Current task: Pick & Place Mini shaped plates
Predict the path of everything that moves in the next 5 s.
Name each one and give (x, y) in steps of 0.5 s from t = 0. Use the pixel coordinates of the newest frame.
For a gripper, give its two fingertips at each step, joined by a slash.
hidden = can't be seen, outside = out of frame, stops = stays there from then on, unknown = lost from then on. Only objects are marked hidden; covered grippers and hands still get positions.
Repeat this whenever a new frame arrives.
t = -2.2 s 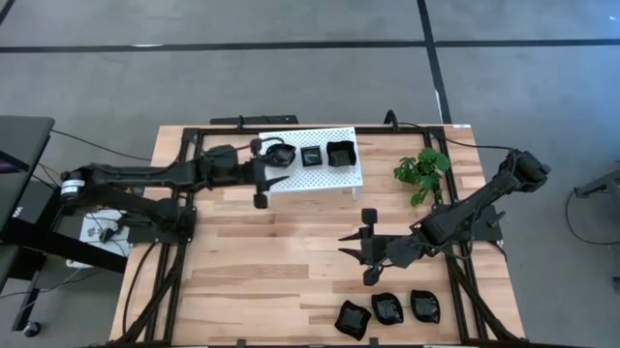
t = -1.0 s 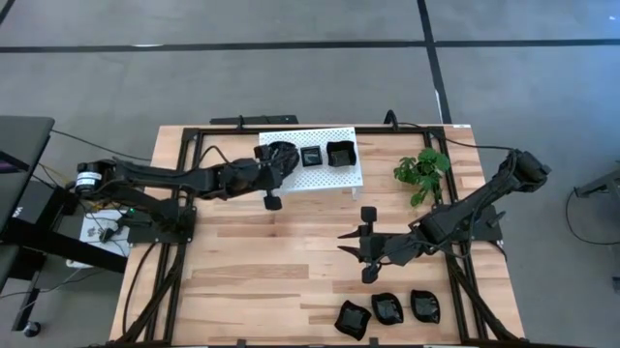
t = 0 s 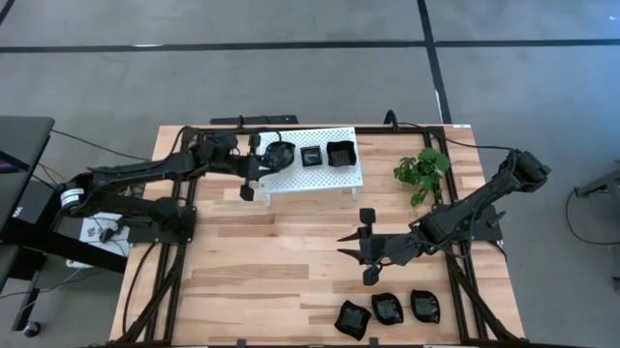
robot's left gripper: (279, 171)/(279, 171) (279, 169)/(278, 169) (279, 164)/(278, 170) (282, 156)/(283, 162) (283, 157)/(285, 162) (281, 159)/(282, 162) (281, 165)/(281, 165) (281, 163)/(281, 166) (281, 200)/(281, 208) (270, 253)/(267, 260) (272, 247)/(269, 253)
robot's right gripper: (338, 250)/(338, 242) (337, 250)/(337, 242) (335, 245)/(335, 237) (334, 246)/(333, 238) (333, 247)/(333, 239) (334, 247)/(333, 240) (334, 247)/(333, 240) (334, 247)/(333, 240) (333, 245)/(332, 237) (328, 270)/(328, 262) (384, 305)/(387, 300)

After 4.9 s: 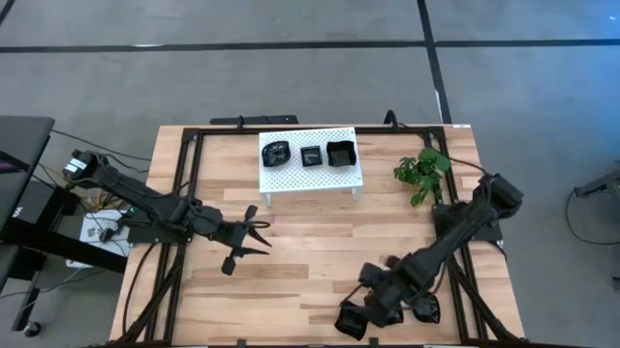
black leaf-shaped mini plate: (387, 308) (387, 308) (387, 309) (386, 309) (366, 291) (334, 261) (307, 236) (304, 229) stops
black wavy square mini plate: (353, 320) (353, 320) (353, 320) (353, 320) (349, 321) (342, 324) (337, 326) stops
robot's left gripper: (272, 247)/(269, 253) (273, 246)/(270, 253) (273, 246)/(270, 253) (273, 246)/(270, 253) (273, 246)/(271, 253) (275, 246)/(273, 253) (291, 246)/(288, 253) (301, 241)/(298, 248) (299, 237)/(297, 240) stops
robot's right gripper: (372, 300)/(375, 294) (392, 297)/(396, 292) (390, 301)/(394, 295) (394, 297)/(395, 295) (376, 290)/(376, 290) (344, 243)/(344, 243) (322, 234)/(323, 234) (314, 225)/(314, 225) (319, 227)/(319, 227) stops

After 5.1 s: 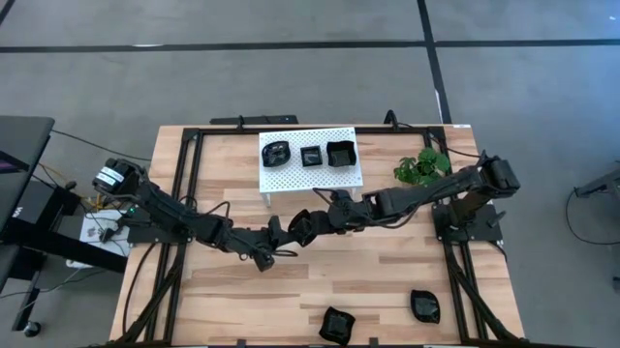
black leaf-shaped mini plate: (302, 228) (301, 232) (292, 241) (278, 239) (274, 205) (276, 171) (277, 155) stops
robot's left gripper: (296, 239)/(296, 240) (296, 243)/(296, 243) (290, 254)/(290, 254) (266, 265)/(266, 266) (269, 219)/(269, 219) (268, 177)/(268, 177) (273, 173)/(273, 173) (273, 164)/(273, 166) (274, 162)/(274, 168) (277, 179)/(276, 187) (288, 180)/(288, 181)
robot's right gripper: (318, 227)/(318, 227) (315, 225)/(318, 225) (311, 234)/(313, 233) (311, 247)/(312, 245) (316, 265)/(317, 262) (314, 261)/(316, 258) (314, 259)/(315, 256) (314, 259)/(315, 256) (314, 259)/(315, 256) (310, 226)/(312, 223) (312, 172)/(312, 172)

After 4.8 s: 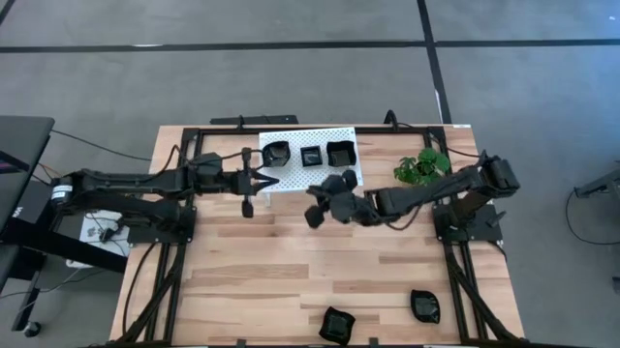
robot's left gripper: (279, 181)/(279, 182) (300, 174)/(300, 174) (291, 160)/(291, 160) (289, 165)/(289, 165) (282, 165)/(282, 165) (277, 164)/(277, 164) (270, 159)/(270, 159) (249, 153)/(250, 153) (248, 153)/(249, 153) (257, 153)/(257, 153) (259, 155)/(259, 155)
robot's right gripper: (310, 188)/(310, 187) (317, 169)/(317, 169) (319, 174)/(319, 174) (319, 191)/(319, 191) (323, 212)/(323, 212) (324, 213)/(324, 213) (324, 213)/(324, 213) (316, 203)/(316, 202) (299, 168)/(299, 168) (285, 166)/(285, 166) (283, 159)/(283, 159)

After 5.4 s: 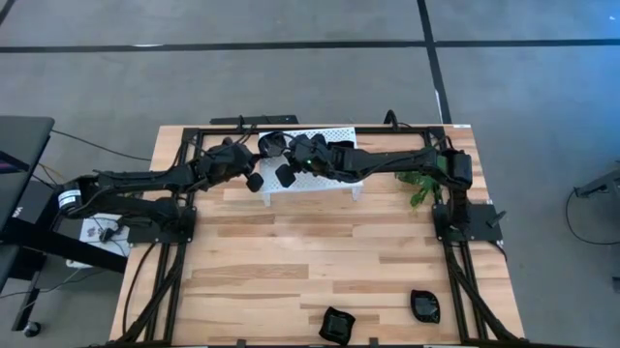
robot's left gripper: (262, 156)/(262, 156) (266, 159)/(266, 159) (265, 158)/(265, 158) (264, 158)/(264, 158) (263, 156)/(263, 156) (262, 157)/(262, 157) (259, 157)/(259, 157) (256, 151)/(256, 152) (250, 142)/(250, 142) (255, 143)/(255, 143) (266, 152)/(266, 152)
robot's right gripper: (284, 155)/(284, 155) (279, 164)/(279, 164) (286, 156)/(286, 156) (290, 146)/(290, 146) (285, 155)/(285, 155) (283, 157)/(283, 157) (288, 147)/(288, 147) (284, 150)/(284, 150) (283, 149)/(283, 149) (285, 141)/(285, 141) (282, 151)/(282, 151)

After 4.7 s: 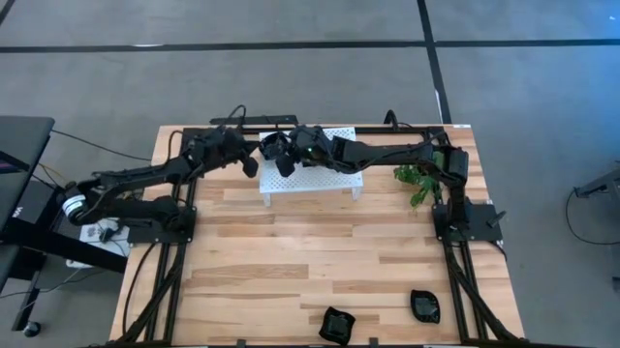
black leaf-shaped mini plate: (425, 306) (425, 306) (425, 306) (425, 306) (425, 306) (425, 306) (425, 306) (425, 306) (424, 306) (403, 301) (350, 289)
robot's left gripper: (259, 143)/(259, 143) (268, 155)/(268, 155) (263, 150)/(263, 150) (278, 167)/(278, 167) (275, 176)/(275, 177) (275, 176)/(276, 180) (275, 177)/(276, 181) (275, 179)/(276, 183) (275, 179)/(276, 183) (276, 183)/(276, 187) (268, 245)/(265, 249)
robot's right gripper: (284, 144)/(284, 144) (281, 156)/(281, 156) (275, 156)/(275, 156) (288, 150)/(288, 150) (352, 213)/(352, 213) (347, 254)/(347, 254) (393, 298)/(396, 287) (435, 338)/(438, 326) (433, 324)/(435, 314) (417, 324)/(418, 324) (367, 295)/(367, 295)

